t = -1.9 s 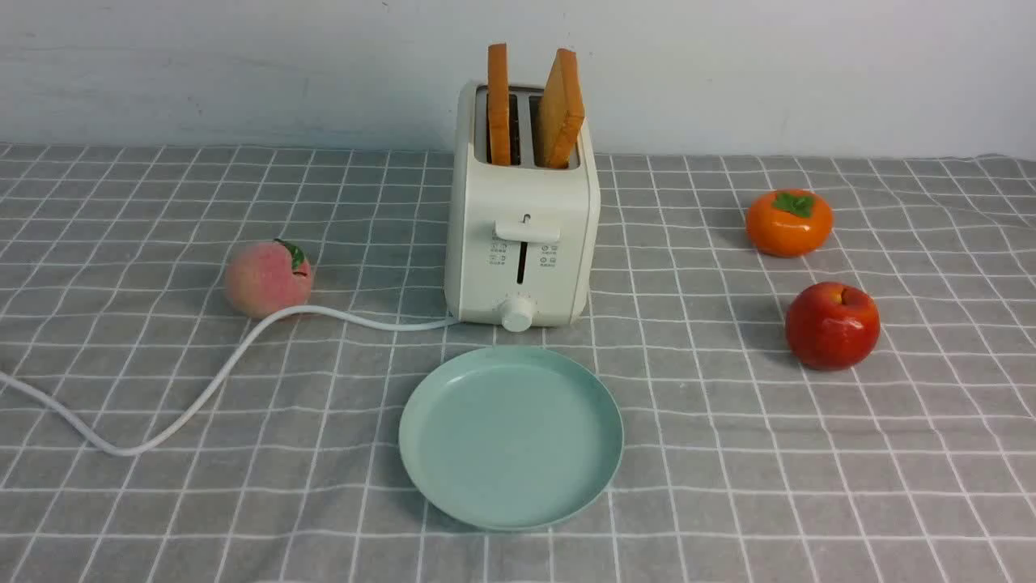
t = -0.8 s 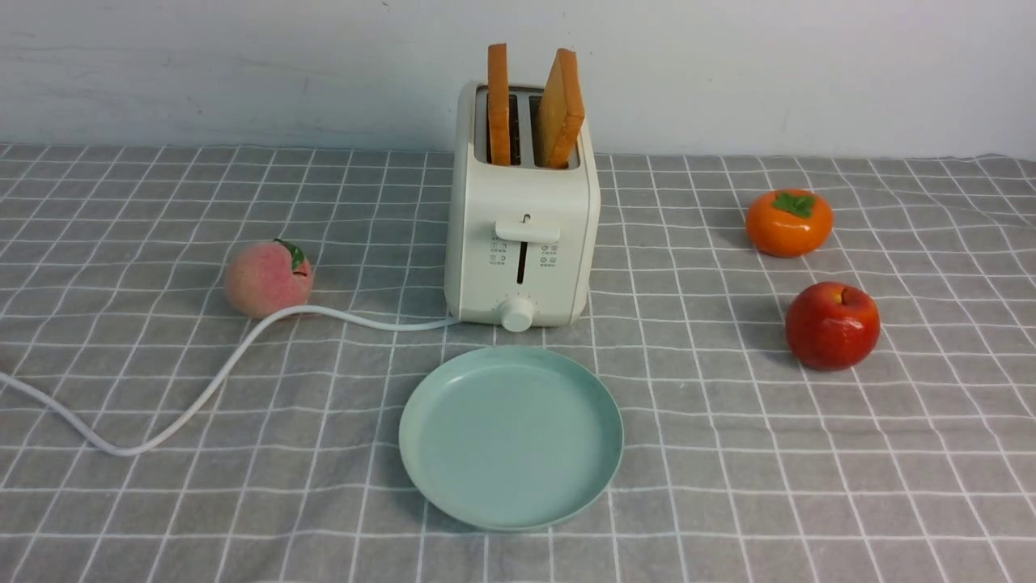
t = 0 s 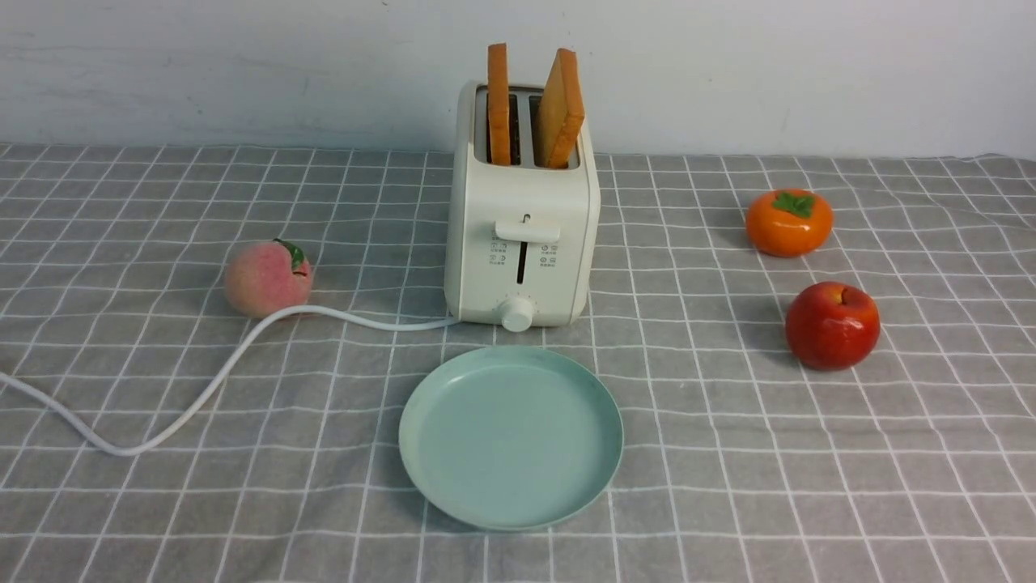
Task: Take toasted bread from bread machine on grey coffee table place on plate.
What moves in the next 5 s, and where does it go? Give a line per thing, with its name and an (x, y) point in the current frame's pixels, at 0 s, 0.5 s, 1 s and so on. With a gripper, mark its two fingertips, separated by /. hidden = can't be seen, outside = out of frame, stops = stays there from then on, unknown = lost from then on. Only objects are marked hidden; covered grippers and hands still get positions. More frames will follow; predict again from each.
toast slice: (499, 110) (499, 110) (499, 110) (499, 110) (494, 134) (483, 193) (473, 251) (508, 316) (526, 403) (528, 424) (513, 439)
robot's left gripper: outside outside (224, 387)/(224, 387) (422, 150)/(428, 149) (469, 107)/(532, 91) (484, 66)/(490, 65) outside (469, 291)/(476, 287) (494, 379)/(500, 375) (469, 430)/(506, 419) (370, 355)/(386, 355)
robot's right gripper: outside outside outside (1023, 423)/(1027, 423) (1021, 420)/(1026, 420) (1020, 420)/(1027, 421) (1018, 419)/(1028, 420) (1017, 426)/(1030, 427) (1022, 408)/outside (1020, 402)/outside (988, 295)/(1008, 299)

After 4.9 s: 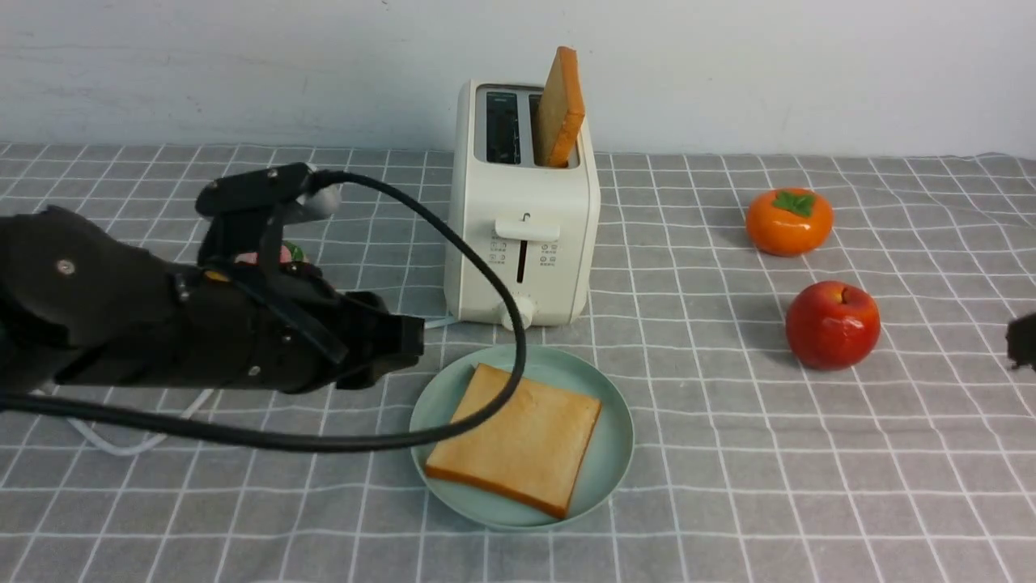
toast slice: (560, 112) (560, 112) (562, 112) hidden hidden (635, 307) (521, 385) (531, 390) (549, 405) stops
robot's left gripper: (390, 353)/(421, 351) (67, 378)/(67, 378) outside outside outside outside outside outside outside outside outside
robot's right gripper: (1012, 340)/(1032, 343) (684, 128)/(708, 133) (548, 107)/(581, 120) outside outside (666, 343)/(678, 342) (537, 352)/(546, 354) (559, 376)/(599, 375) (803, 292)/(823, 287) outside outside

